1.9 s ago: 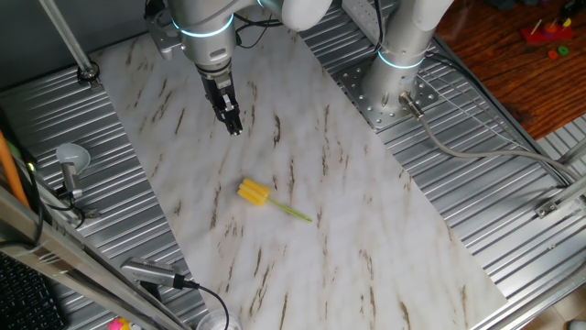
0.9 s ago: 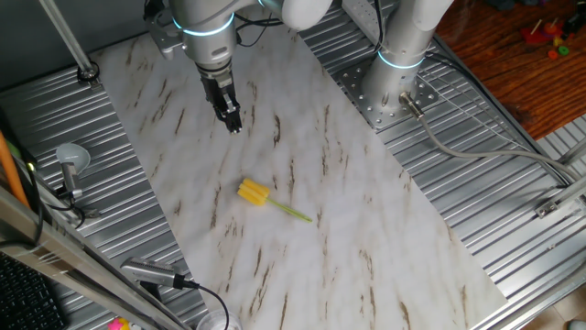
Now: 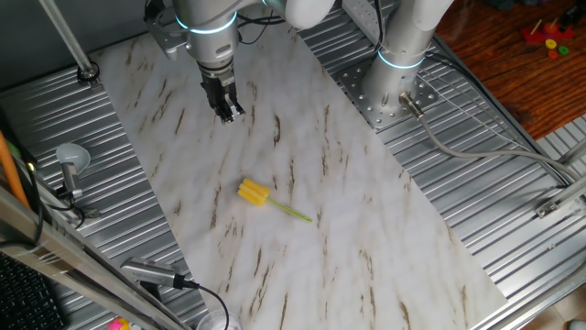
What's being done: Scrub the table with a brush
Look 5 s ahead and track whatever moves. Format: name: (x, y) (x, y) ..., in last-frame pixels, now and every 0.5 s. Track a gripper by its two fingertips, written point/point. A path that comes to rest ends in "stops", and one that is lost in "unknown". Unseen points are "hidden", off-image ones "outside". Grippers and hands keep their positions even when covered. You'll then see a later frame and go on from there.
gripper: (226, 123)/(225, 121) (226, 122)/(226, 122) (226, 122)/(226, 122) (226, 122)/(226, 122) (226, 122)/(226, 122) (225, 123)/(225, 123) (212, 134)/(212, 134) (207, 140)/(207, 140) (208, 140)/(208, 140) (213, 148)/(211, 147) (231, 162)/(219, 157)

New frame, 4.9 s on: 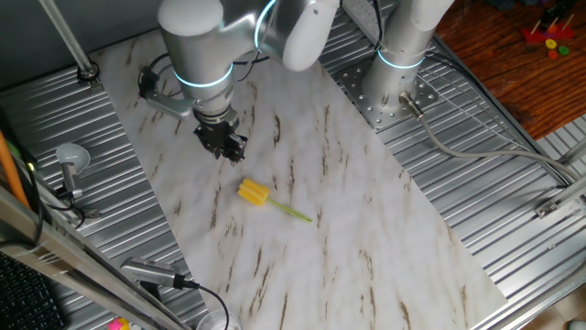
gripper: (230, 162)/(221, 158) (232, 162)/(217, 157) (241, 172)/(227, 168) (253, 181)/(238, 177) (253, 180)/(238, 177) (263, 192)/(247, 189) (268, 196)/(252, 195) (268, 196)/(252, 196) (280, 198)/(258, 204) (288, 199)/(266, 207) (290, 201)/(268, 207)

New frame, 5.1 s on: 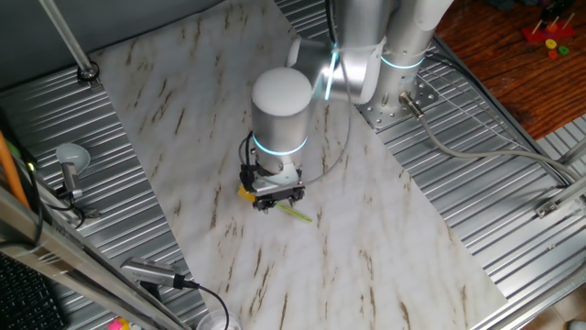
yellow sponge brush with green handle: (271, 200) (271, 200) (271, 200) (271, 200) (271, 200) (271, 200) (271, 199) (273, 197) (280, 195) (282, 194) (278, 191)
gripper: (290, 203)/(268, 210) (291, 204)/(270, 212) (297, 203)/(276, 211) (297, 203)/(276, 211) (299, 201)/(278, 209) (299, 202)/(278, 209) (299, 201)/(279, 209) (296, 205)/(281, 210) stops

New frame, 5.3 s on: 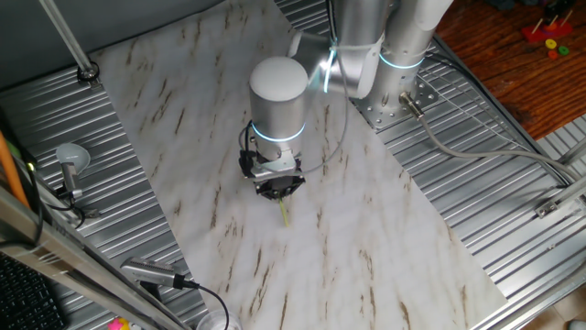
yellow sponge brush with green handle: (276, 188) (277, 188) (277, 187) (264, 180) (261, 178) (262, 178) (259, 180) (256, 183) (253, 180) stops
gripper: (280, 200)/(279, 201) (281, 202)/(279, 202) (279, 201)/(278, 201) (268, 192)/(267, 192) (266, 190)/(265, 191) (266, 190)/(265, 191) (264, 193)/(263, 194) (260, 198)/(259, 198) (260, 198)/(259, 198) (254, 188)/(253, 188) (260, 192)/(259, 193)

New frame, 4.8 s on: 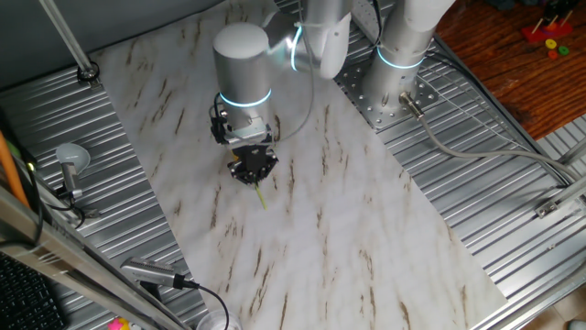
yellow sponge brush with green handle: (250, 172) (259, 185) (257, 190) (251, 182) (251, 166) (251, 169) (259, 182) (258, 182) (258, 183) (257, 183) (254, 178)
gripper: (257, 188)/(255, 188) (264, 199)/(263, 199) (263, 206)/(262, 206) (257, 199)/(256, 200) (257, 182)/(256, 183) (259, 184)/(258, 184) (266, 196)/(264, 197) (264, 206)/(263, 206) (262, 203)/(261, 204) (263, 198)/(262, 198) (260, 192)/(259, 192)

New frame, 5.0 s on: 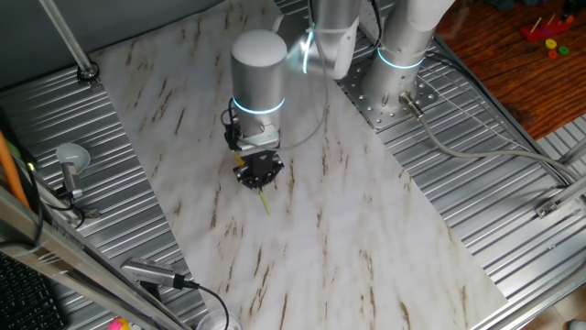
yellow sponge brush with green handle: (254, 178) (250, 171) (252, 172) (258, 183) (257, 191) (258, 189) (259, 187) (259, 185) (261, 178) (267, 174) (270, 175)
gripper: (259, 191)/(258, 191) (257, 184)/(256, 184) (260, 187)/(259, 188) (266, 197)/(264, 198) (262, 207)/(261, 207) (264, 202)/(263, 203) (264, 203)/(263, 203) (264, 197)/(263, 198) (267, 192)/(266, 192) (275, 187)/(274, 187) (276, 188)/(275, 188)

